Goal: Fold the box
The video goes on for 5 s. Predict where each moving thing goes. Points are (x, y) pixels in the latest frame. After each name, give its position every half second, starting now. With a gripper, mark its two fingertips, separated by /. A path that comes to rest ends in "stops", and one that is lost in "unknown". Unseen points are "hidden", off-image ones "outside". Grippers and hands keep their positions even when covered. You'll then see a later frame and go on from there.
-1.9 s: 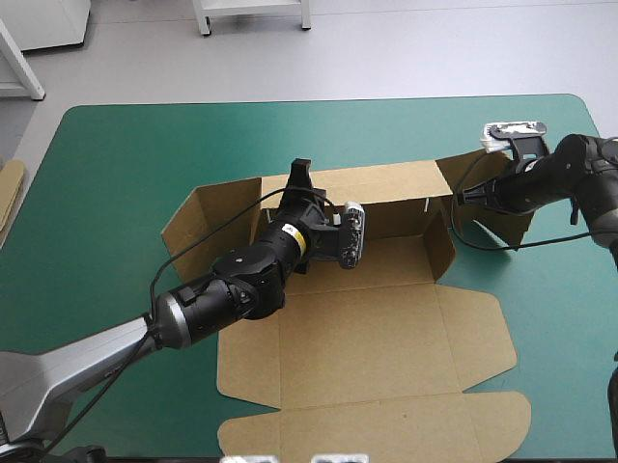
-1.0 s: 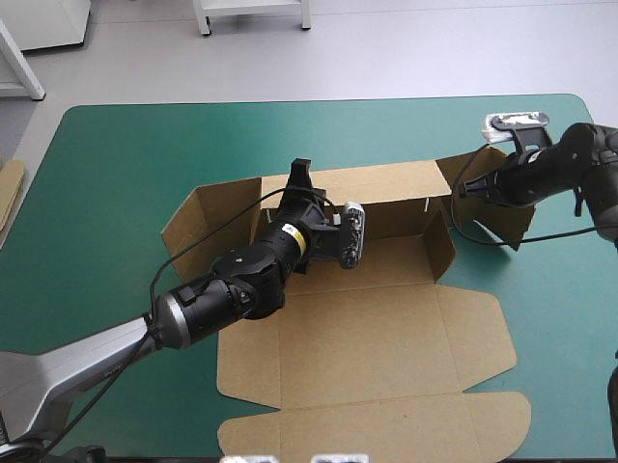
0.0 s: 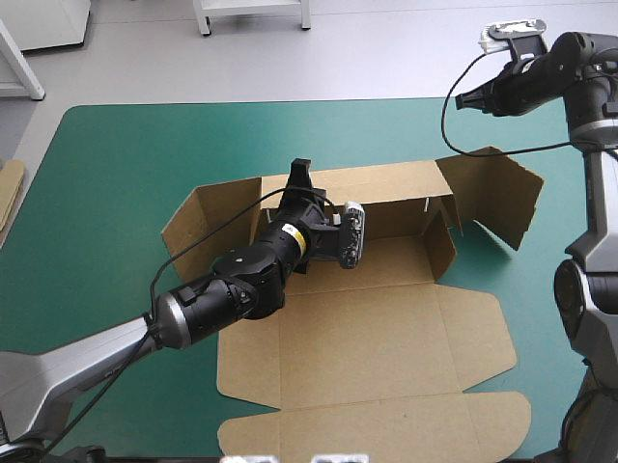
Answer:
right gripper: (484, 110)/(489, 107) (484, 109)/(489, 107) (477, 127)/(482, 125) (471, 145)/(475, 143) (465, 165)/(469, 163) (462, 192)/(466, 189) (457, 220)/(460, 215) (445, 243)/(449, 234) (435, 242)/(447, 229) (426, 237)/(440, 222) (416, 232)/(432, 215)

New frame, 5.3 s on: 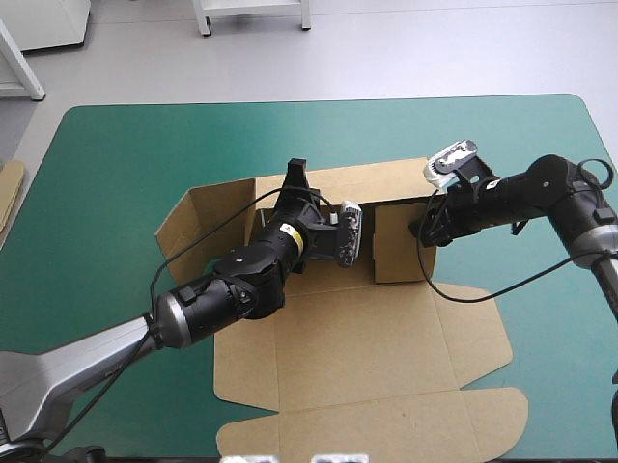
brown cardboard box: (348, 306) (346, 305) (345, 304) (360, 313) (366, 317) (364, 317) (362, 316) (365, 304) (370, 291) stops
left gripper: (314, 193)/(312, 202) (313, 190)/(311, 200) (315, 188)/(313, 199) (337, 190)/(331, 227) (276, 170)/(260, 207) (168, 138)/(140, 157) (64, 114)/(26, 116) (75, 159)/(50, 162) (96, 188)/(83, 190) (100, 193)/(91, 194) (102, 194)/(95, 195)
right gripper: (410, 229)/(428, 211) (411, 218)/(434, 201) (419, 217)/(432, 207) (420, 218)/(429, 212) (419, 219)/(428, 213) (420, 219)/(428, 213) (420, 219)/(428, 213) (432, 202)/(441, 198) (447, 183)/(456, 180) (441, 185)/(450, 182) (433, 182)/(448, 179)

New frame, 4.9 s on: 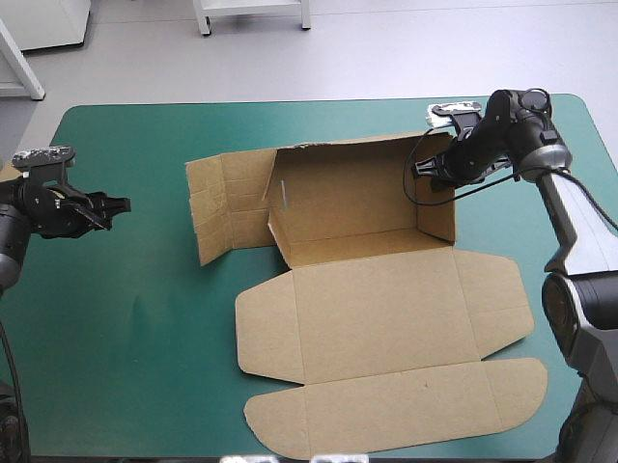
brown cardboard box: (372, 288) (371, 285) (371, 285) (372, 283) (374, 282) (377, 282) (392, 307) (386, 307) stops
right gripper: (434, 188)/(444, 185) (434, 168)/(457, 163) (458, 164)/(485, 158) (450, 174)/(474, 169) (441, 185)/(462, 180) (434, 195)/(452, 191) (446, 203)/(459, 199) (431, 200)/(461, 193) (446, 208)/(481, 200) (434, 210)/(464, 203) (436, 209)/(449, 204)

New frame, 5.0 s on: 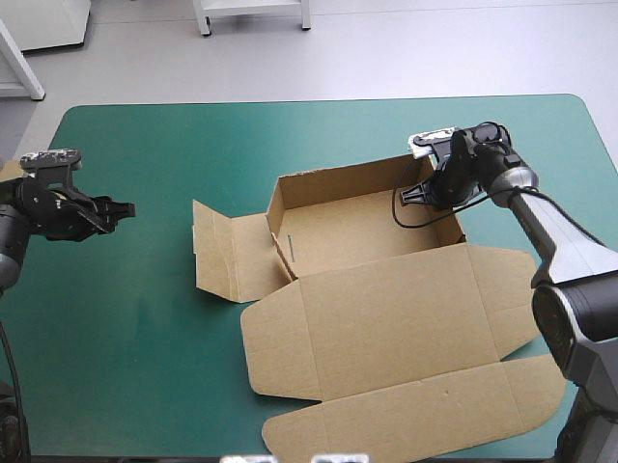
brown cardboard box: (386, 305) (378, 248) (364, 230) (365, 232) (371, 232) (367, 240) (364, 249) (357, 258) (343, 269) (329, 286) (327, 288)
left gripper: (108, 198)/(101, 199) (110, 198)/(103, 199) (144, 209)/(139, 207) (183, 193)/(180, 194) (220, 170)/(219, 174) (243, 163)/(243, 168) (267, 155)/(267, 161) (282, 156)/(282, 162) (272, 183)/(269, 186) (255, 207)/(250, 210) (249, 213)/(244, 215)
right gripper: (436, 208)/(448, 205) (450, 155)/(460, 152) (455, 132)/(464, 129) (451, 133)/(460, 130) (449, 132)/(458, 128) (441, 140)/(450, 137) (434, 148)/(442, 146) (423, 157)/(432, 155) (406, 169)/(415, 167) (390, 184)/(399, 182) (392, 190)/(401, 188)

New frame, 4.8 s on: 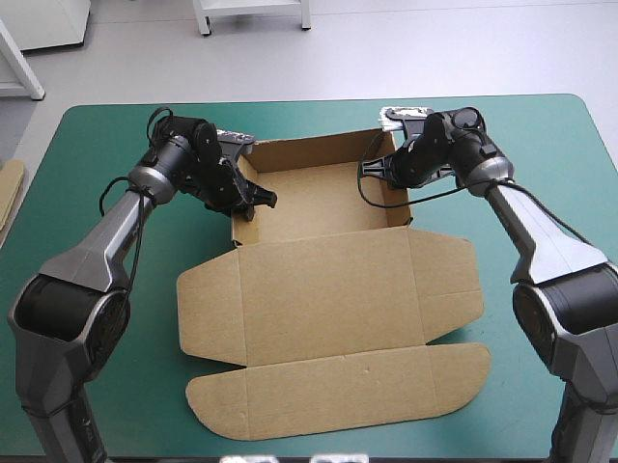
brown cardboard box: (330, 287) (325, 289) (320, 290) (315, 290) (310, 290) (309, 288) (309, 288) (309, 288) (309, 288) (321, 294) (385, 289)
left gripper: (252, 214)/(247, 216) (246, 211)/(241, 213) (246, 210)/(241, 212) (245, 209)/(241, 211) (253, 201)/(245, 201) (252, 176)/(232, 174) (216, 178)/(176, 170) (147, 249)/(91, 233) (109, 302)/(51, 284) (128, 284)/(74, 266) (137, 270)/(84, 253)
right gripper: (391, 187)/(400, 185) (394, 193)/(403, 191) (391, 196)/(400, 194) (388, 199)/(397, 198) (386, 198)/(402, 196) (394, 184)/(423, 181) (413, 179)/(449, 174) (414, 190)/(450, 184) (385, 192)/(418, 187) (386, 196)/(403, 193) (440, 190)/(449, 188)

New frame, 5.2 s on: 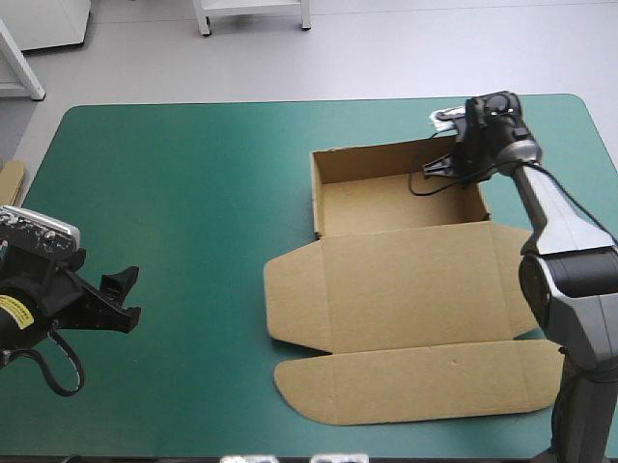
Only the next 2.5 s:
brown cardboard box: (413, 286) (504, 272) (538, 278) stops
left gripper: (137, 268)/(84, 251) (130, 262)/(74, 248) (128, 261)/(72, 247) (126, 260)/(71, 246) (112, 253)/(57, 241) (103, 248)/(47, 237)
right gripper: (463, 186)/(472, 184) (585, 187)/(595, 187) (616, 203)/(616, 205) (616, 204)/(616, 207) (603, 164)/(616, 169) (593, 136)/(616, 143)

